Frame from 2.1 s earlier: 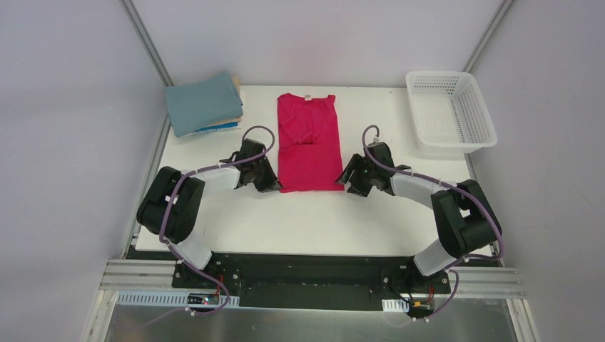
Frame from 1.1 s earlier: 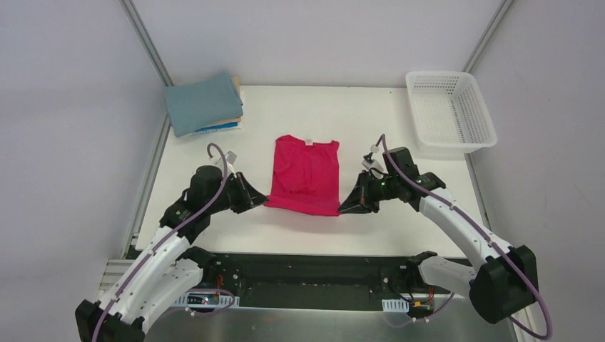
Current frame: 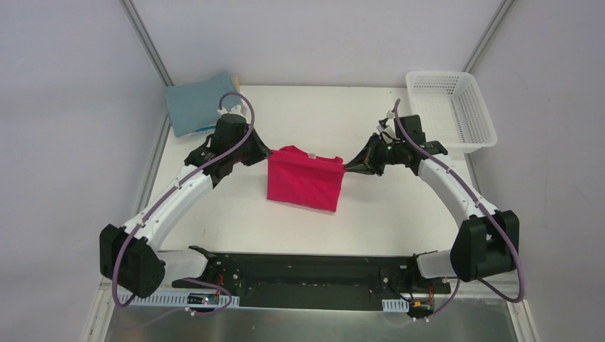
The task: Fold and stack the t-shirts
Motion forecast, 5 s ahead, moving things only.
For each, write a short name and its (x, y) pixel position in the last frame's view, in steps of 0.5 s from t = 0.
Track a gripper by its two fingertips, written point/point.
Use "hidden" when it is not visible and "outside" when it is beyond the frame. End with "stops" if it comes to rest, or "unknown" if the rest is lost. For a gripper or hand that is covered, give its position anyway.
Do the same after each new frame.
red t-shirt: (304, 180) (304, 177) (306, 176) (307, 176) (307, 176) (307, 176) (306, 176) (307, 176) (309, 175) (297, 161) (281, 132)
robot's left gripper: (269, 151)/(269, 151) (272, 143)/(273, 143) (278, 142)/(279, 142) (266, 137)/(289, 128) (292, 142)/(313, 135) (287, 148)/(307, 139) (262, 141)/(286, 135) (264, 174)/(287, 168) (286, 172)/(290, 172) (279, 155)/(280, 155) (260, 114)/(261, 114)
robot's right gripper: (346, 168)/(346, 168) (343, 161)/(343, 161) (345, 157)/(345, 157) (344, 134)/(358, 152) (327, 131)/(339, 149) (327, 134)/(338, 152) (374, 126)/(390, 144) (379, 160)/(394, 180) (382, 160)/(396, 180) (385, 160)/(400, 179) (388, 161)/(404, 180)

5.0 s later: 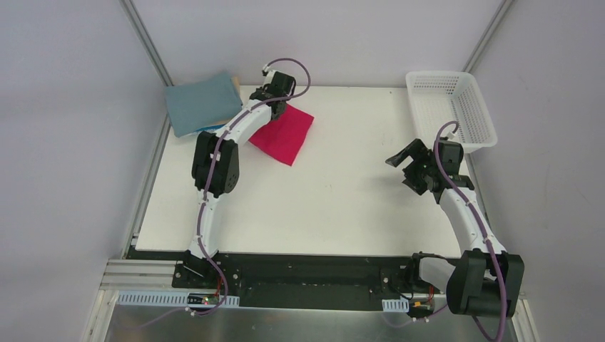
red t-shirt: (281, 131) (249, 100) (239, 94) (233, 88) (234, 81) (234, 79) (235, 73) (228, 73) (214, 84) (205, 92) (205, 96)
robot's left gripper: (259, 112)/(260, 112) (240, 83)/(241, 83) (226, 77)/(227, 77) (217, 64)/(218, 65) (222, 54)/(223, 54) (225, 52)/(226, 52) (225, 46)/(226, 46) (212, 48)/(213, 48) (187, 72)/(188, 72) (182, 76)/(183, 75) (178, 83)/(182, 82)

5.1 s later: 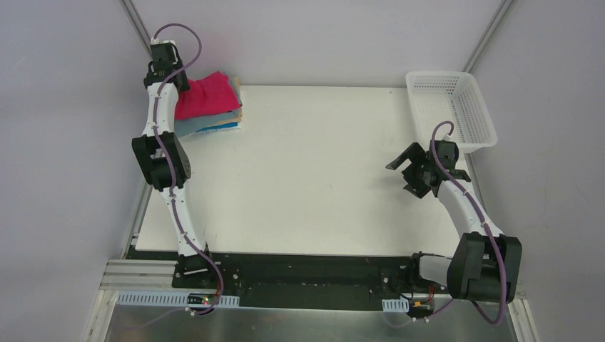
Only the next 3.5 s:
robot's left gripper: (175, 87)/(182, 86) (149, 84)/(176, 73) (182, 71)/(206, 61) (176, 100)/(199, 89) (175, 106)/(197, 93) (194, 80)/(218, 71) (226, 97)/(249, 90) (232, 108)/(254, 100)

